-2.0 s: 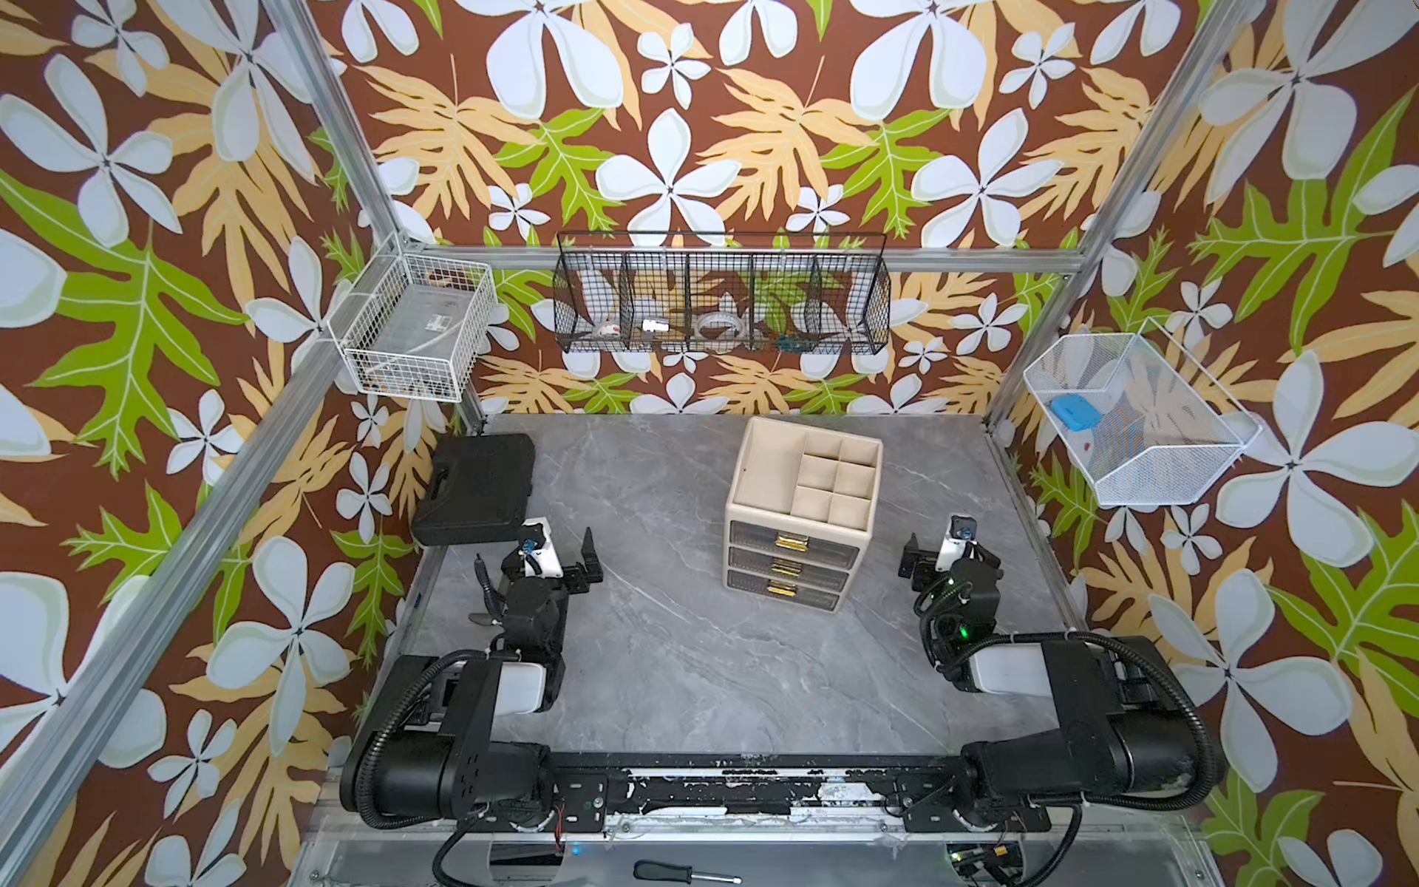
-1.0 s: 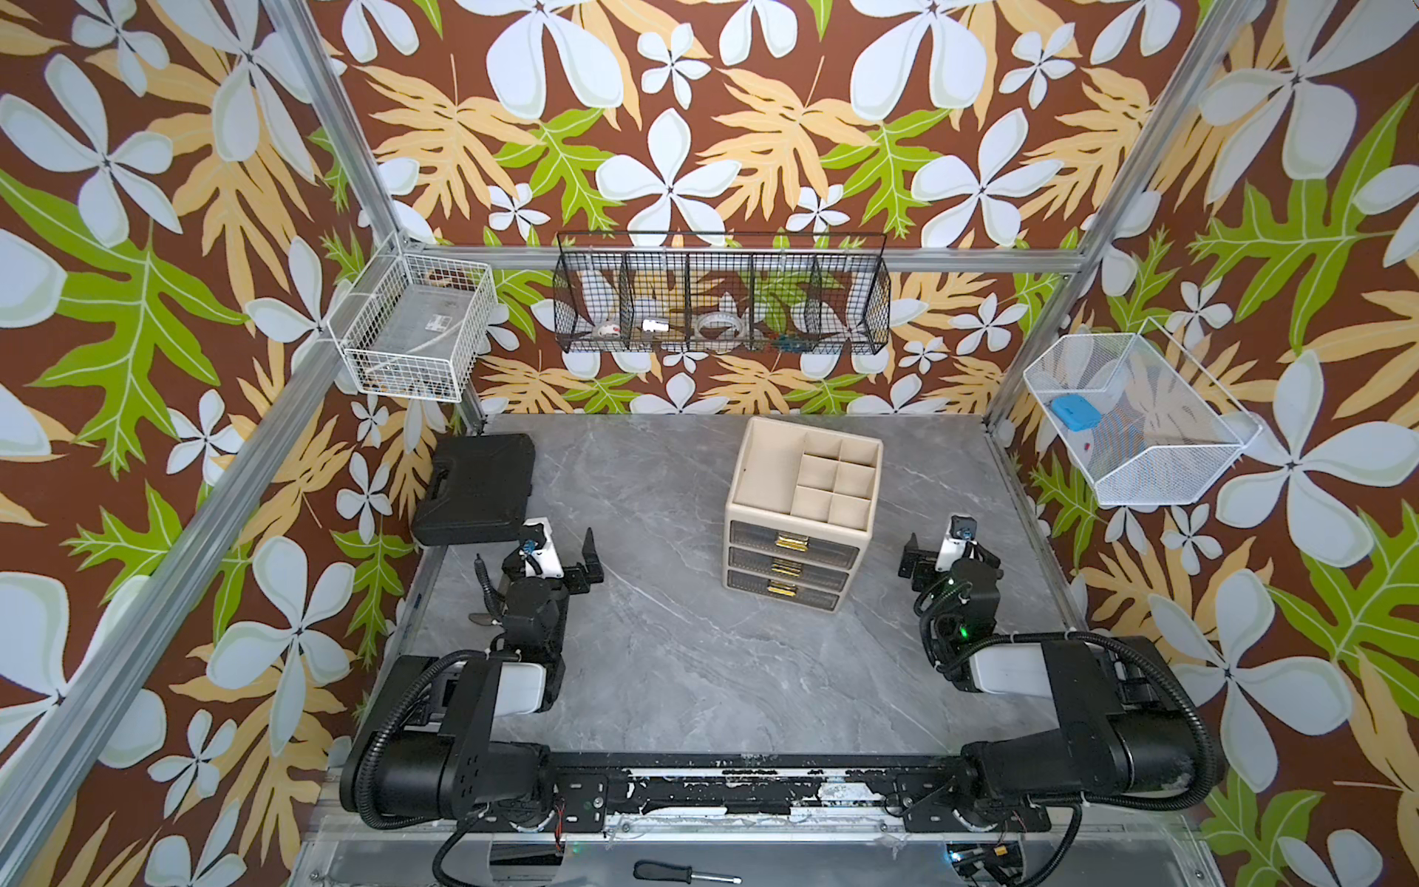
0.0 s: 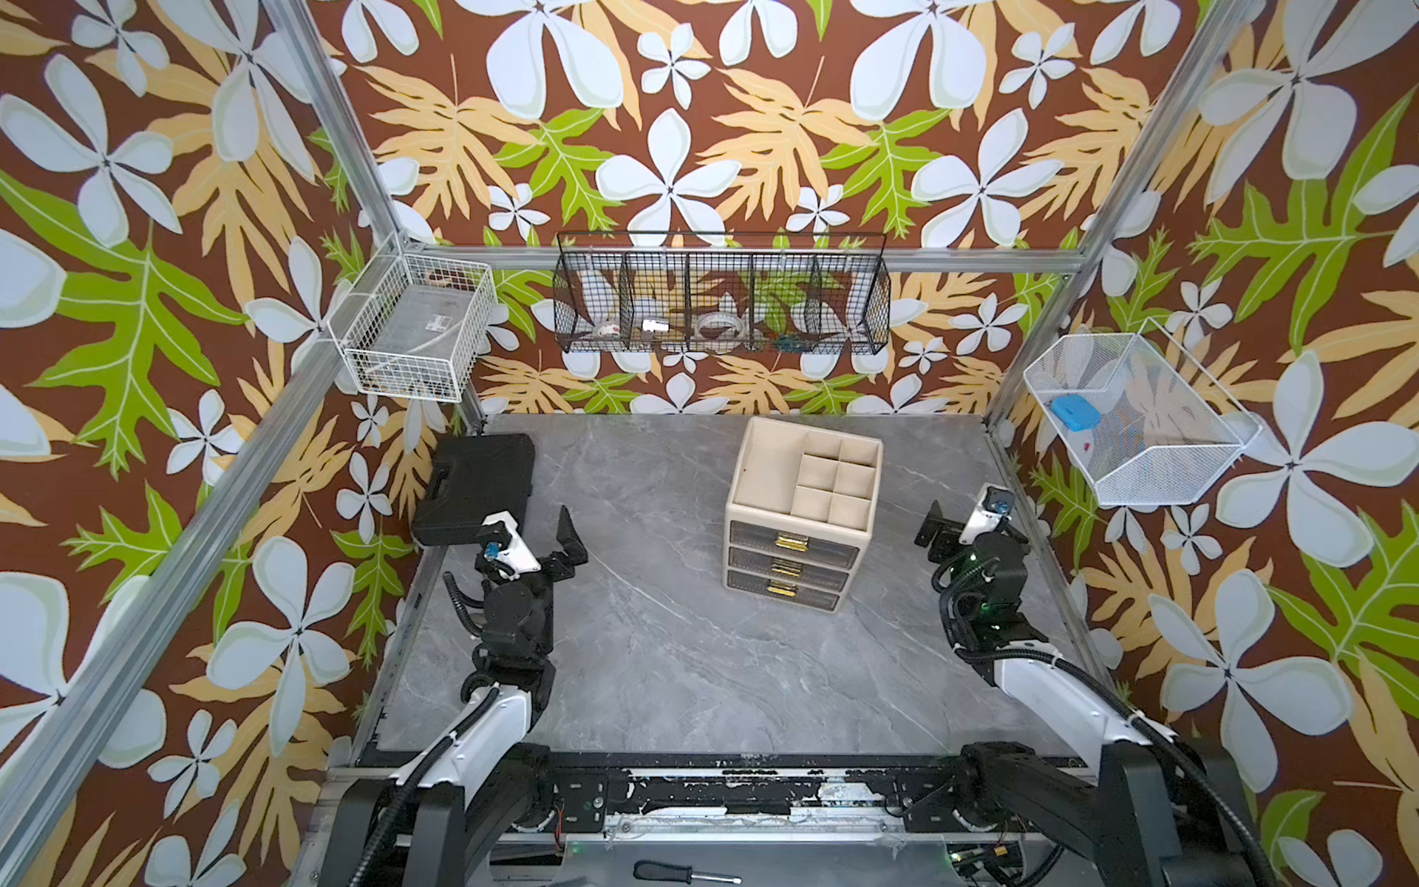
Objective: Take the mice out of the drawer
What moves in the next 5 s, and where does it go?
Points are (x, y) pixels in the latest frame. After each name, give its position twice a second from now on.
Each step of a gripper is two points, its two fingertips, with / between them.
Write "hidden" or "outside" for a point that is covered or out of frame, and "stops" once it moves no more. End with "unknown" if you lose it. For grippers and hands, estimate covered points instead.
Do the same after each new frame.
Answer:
beige drawer organizer: (803, 512) (803, 512) (803, 512) (803, 512) (757, 498) (725, 491) (716, 490) (718, 490) (704, 500) stops
translucent drawer with gold handle: (796, 530) (796, 530) (796, 530) (796, 530) (755, 517) (726, 510) (718, 508) (720, 510) (706, 516) stops
robot's left gripper: (502, 525)/(560, 508) (525, 500)/(570, 475) (646, 474)/(683, 467) (723, 461)/(760, 456) (715, 476)/(755, 471) (643, 479)/(696, 468) (637, 465)/(689, 447) (656, 487)/(700, 466) (663, 508)/(709, 490) (605, 483)/(663, 468) (598, 419)/(651, 420)
robot's right gripper: (937, 504)/(996, 519) (930, 506)/(981, 531) (890, 480)/(929, 501) (846, 452)/(878, 476) (789, 435)/(821, 454) (738, 426)/(772, 433) (771, 455)/(804, 470) (738, 421)/(768, 433) (706, 420)/(736, 423) (767, 412)/(799, 419) (793, 476)/(817, 493)

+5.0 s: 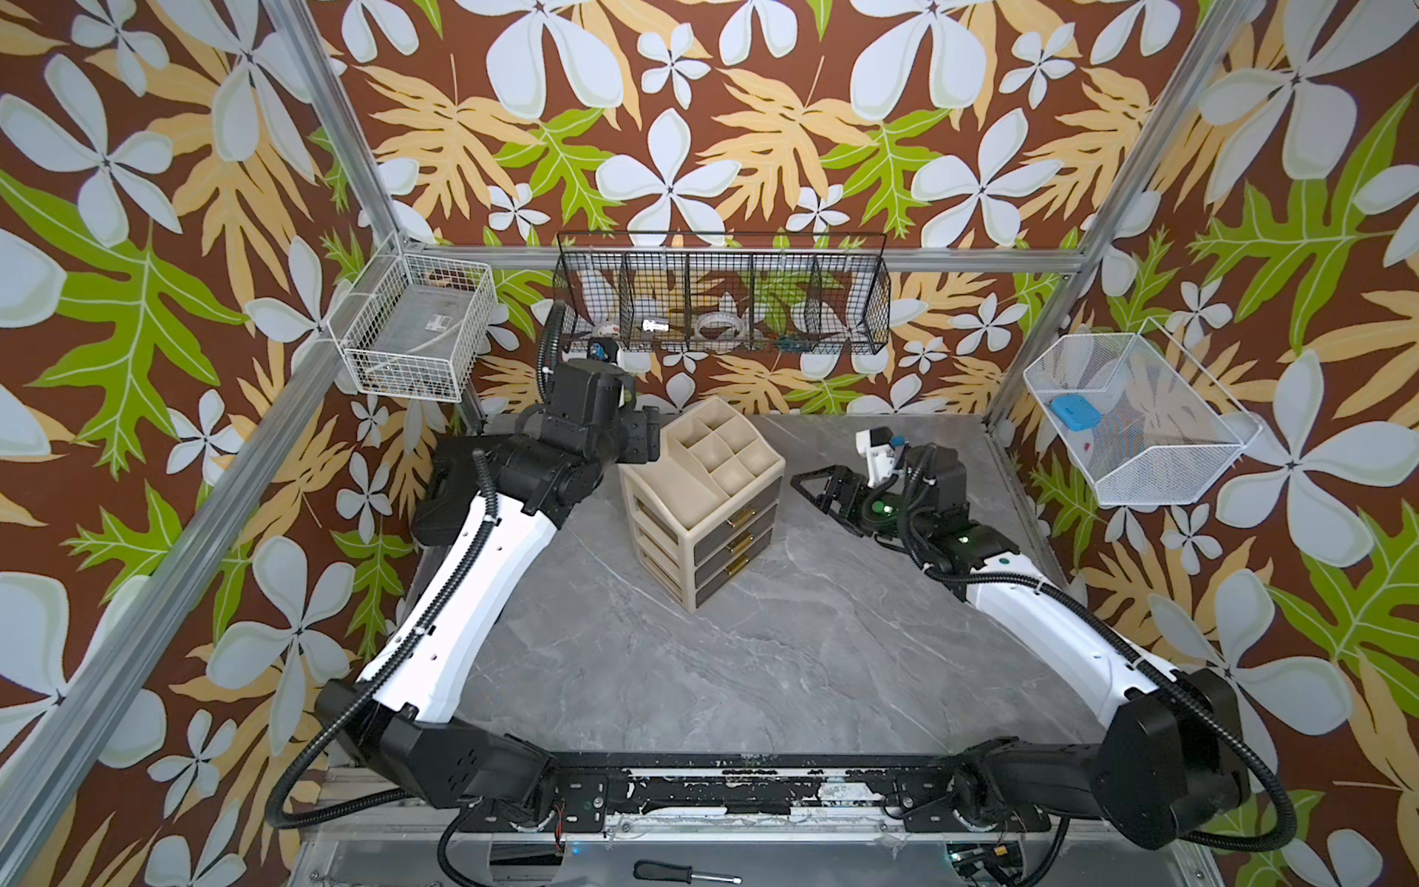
beige drawer organizer: (703, 501) (703, 501) (698, 502) (690, 505) (681, 508) stops
translucent drawer with gold handle: (705, 517) (705, 517) (702, 519) (695, 522) (685, 523) (683, 523) (683, 523) (704, 523) (725, 527) (741, 532) (748, 534)
gray computer mouse: hidden hidden hidden hidden hidden hidden hidden (696, 534) (713, 540) (728, 545) (735, 548)
robot's left gripper: (601, 418)/(653, 419) (637, 424)/(672, 431) (642, 429)/(670, 434) (627, 442)/(661, 448) (621, 447)/(654, 452) (622, 448)/(653, 452) (617, 446)/(648, 448) stops
robot's right gripper: (792, 481)/(814, 498) (763, 515)/(778, 532) (764, 513)/(775, 528) (751, 518)/(758, 532) (736, 516)/(738, 528) (731, 515)/(732, 524) (730, 519)/(730, 523) (746, 523)/(746, 526) (768, 531)/(768, 534) (784, 541)/(785, 544) (794, 547)/(796, 551)

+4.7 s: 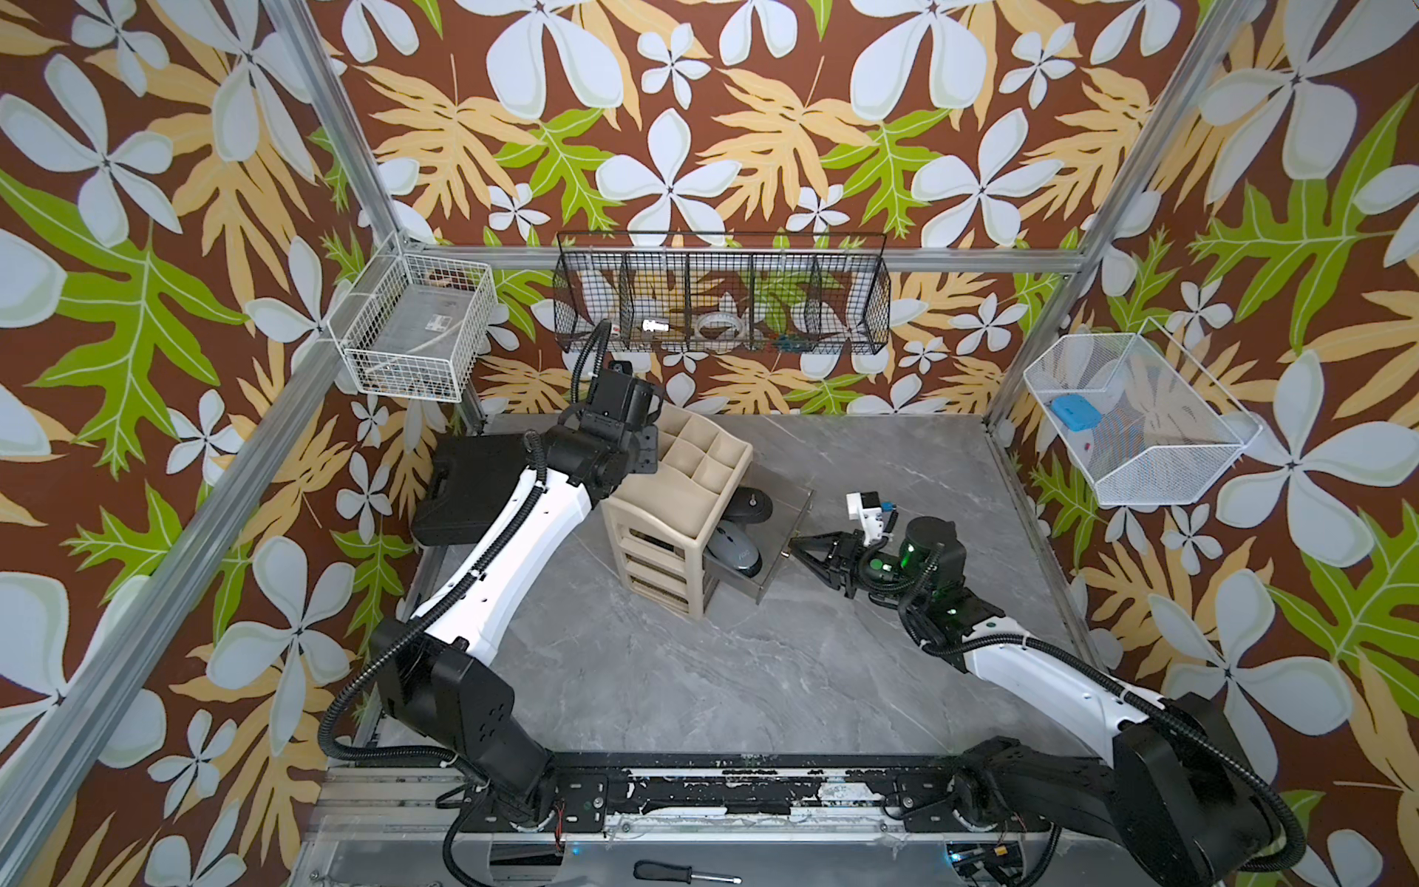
gray computer mouse: (734, 548) (735, 548) (736, 548) (736, 548) (736, 548) (736, 548) (736, 548) (738, 545) (745, 537) (751, 528) (794, 509)
robot's left gripper: (611, 443)/(642, 444) (608, 443)/(640, 445) (588, 431)/(635, 433) (581, 480)/(633, 478) (605, 503)/(649, 493) (613, 505)/(650, 494) (608, 503)/(645, 491) (608, 499)/(645, 486) (606, 498)/(644, 486) (605, 487)/(644, 474) (603, 473)/(648, 460)
robot's right gripper: (790, 544)/(791, 547) (797, 543)/(800, 549) (775, 500)/(793, 503) (731, 512)/(761, 499) (725, 541)/(761, 521) (720, 555)/(758, 533) (725, 549)/(763, 527) (720, 562)/(758, 535) (725, 558)/(757, 535) (732, 539)/(761, 520) (762, 521)/(792, 504)

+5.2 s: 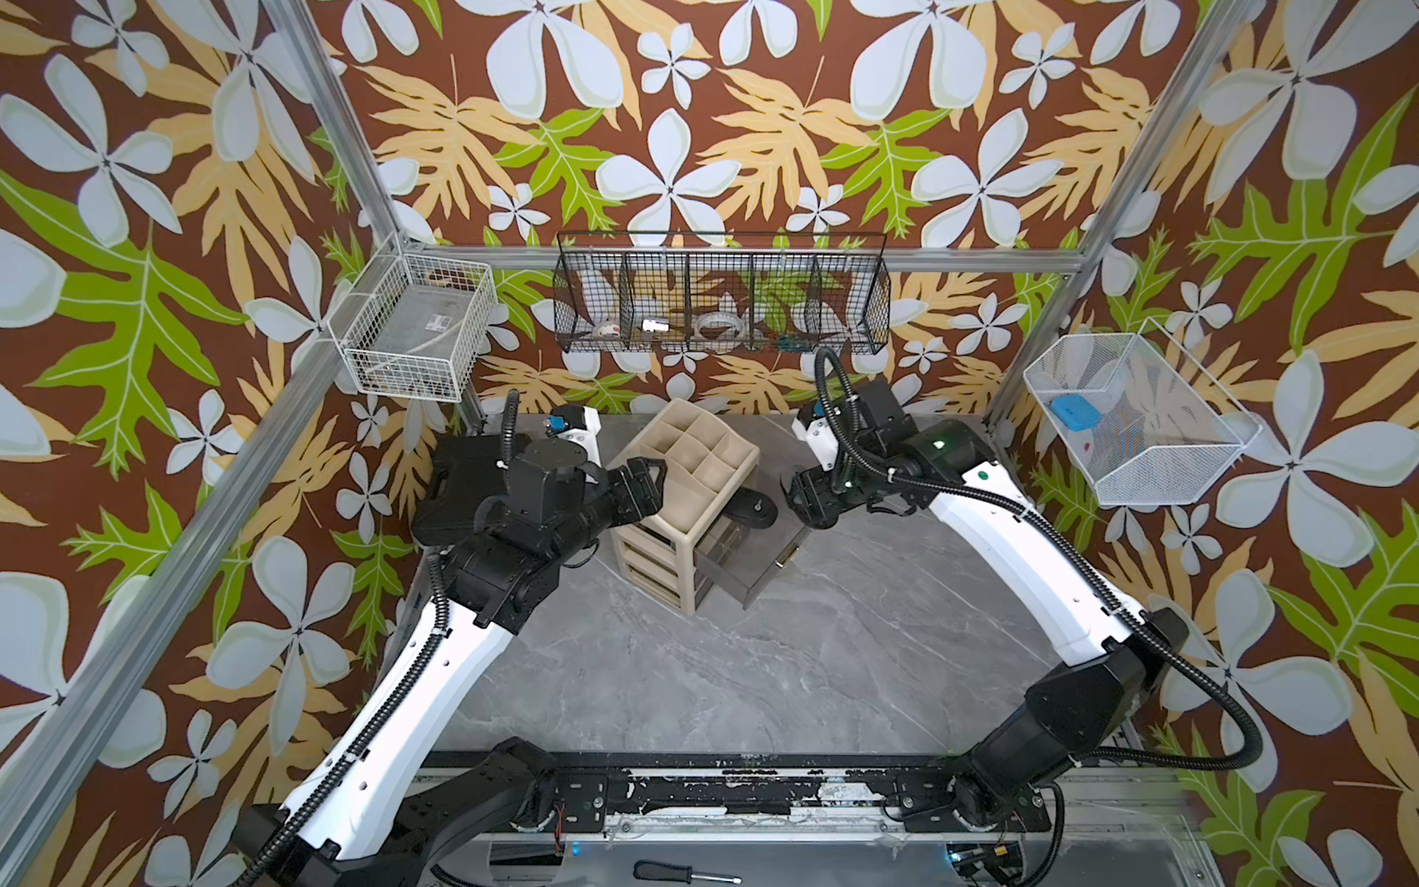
gray computer mouse: (812, 501) (878, 503) (872, 528) (858, 520) stops
robot's left gripper: (619, 476)/(663, 464) (673, 492)/(721, 488) (713, 498)/(762, 496) (709, 490)/(761, 487) (707, 481)/(761, 480) (686, 487)/(743, 487) (657, 511)/(712, 507) (644, 521)/(699, 512) (637, 521)/(694, 509) stops
robot's right gripper: (790, 503)/(822, 490) (869, 508)/(903, 506) (856, 533)/(888, 531) (841, 520)/(871, 520) (837, 510)/(878, 511) (852, 497)/(897, 500) (803, 488)/(846, 479) (747, 509)/(784, 488) (739, 513)/(772, 489) (732, 519)/(764, 494) (736, 528)/(771, 500)

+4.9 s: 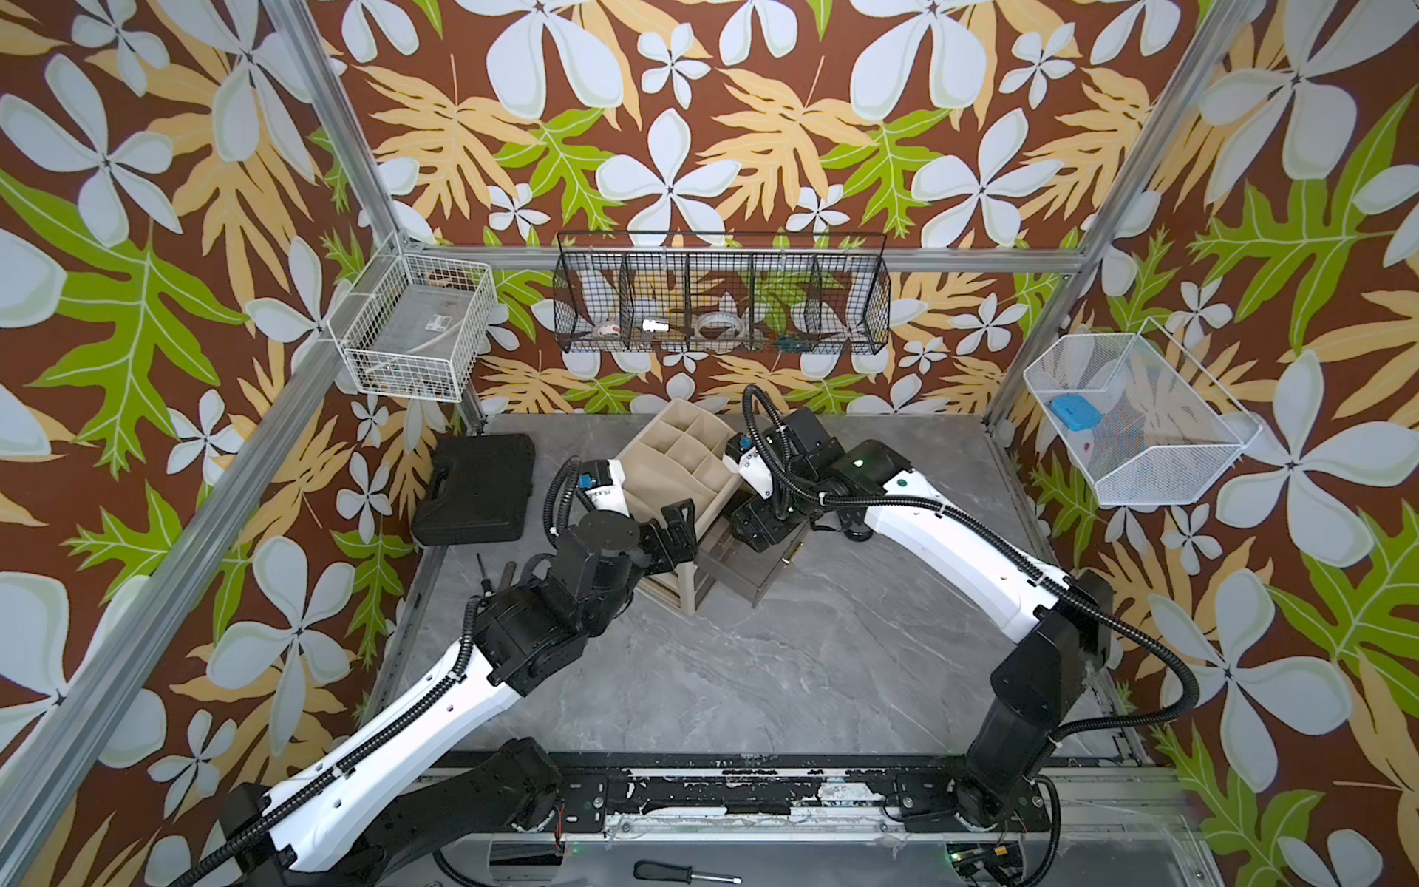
black computer mouse: (749, 514) (749, 514) (749, 514) (751, 514) (752, 514) (753, 512) (767, 502) (818, 478) (852, 477) (834, 498) (815, 516)
robot's left gripper: (632, 516)/(690, 503) (636, 513)/(693, 499) (637, 513)/(695, 499) (640, 509)/(697, 495) (642, 506)/(699, 492) (645, 503)/(702, 489) (651, 488)/(710, 476) (683, 467)/(743, 461) (724, 457)/(784, 456) stops
robot's right gripper: (734, 533)/(767, 505) (733, 530)/(768, 502) (729, 530)/(762, 506) (735, 519)/(763, 501) (733, 527)/(764, 508) (736, 522)/(761, 508) (755, 515)/(781, 502) (805, 478)/(832, 472) (837, 482)/(865, 482) (815, 500)/(841, 502) (800, 519)/(825, 520)

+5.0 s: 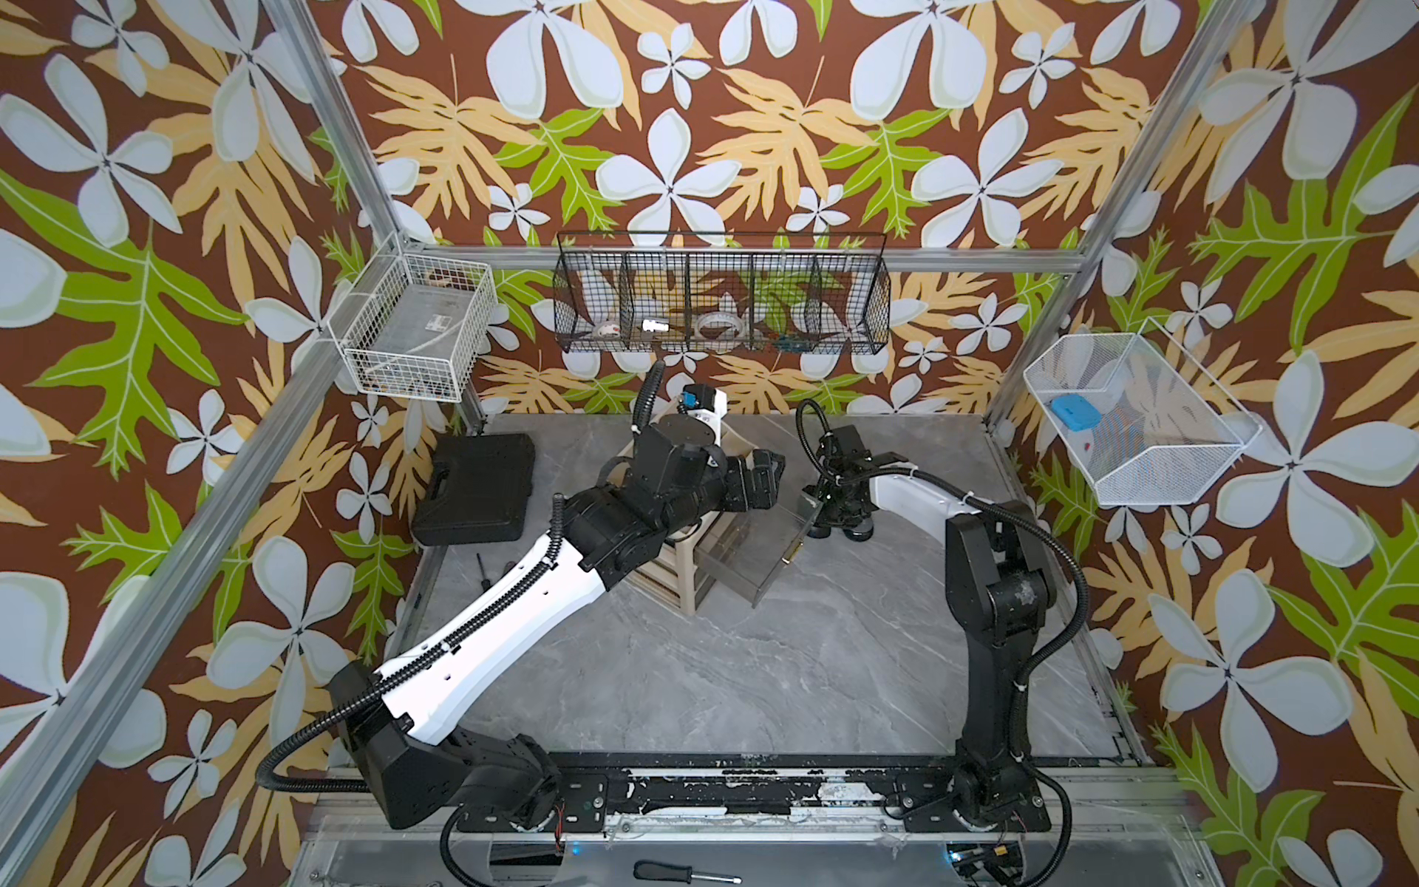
beige drawer organizer: (681, 503) (681, 503) (681, 503) (681, 503) (675, 502) (658, 498) (647, 494) (636, 493) stops
translucent drawer with gold handle: (754, 537) (754, 537) (754, 537) (754, 537) (733, 529) (687, 514) (658, 510) (644, 510) stops
robot's left gripper: (720, 461)/(782, 460) (718, 458)/(779, 457) (690, 447)/(754, 445) (612, 486)/(661, 470) (620, 510)/(661, 494) (610, 511)/(652, 491) (597, 512)/(637, 490) (589, 510)/(627, 488) stops
robot's right gripper: (799, 519)/(825, 520) (794, 521)/(825, 523) (822, 498)/(854, 505) (829, 519)/(859, 525) (791, 514)/(818, 518) (735, 500)/(762, 503) (695, 490)/(722, 493) (704, 516)/(724, 523) (683, 524)/(693, 534) (680, 523)/(687, 532) (675, 522)/(679, 528)

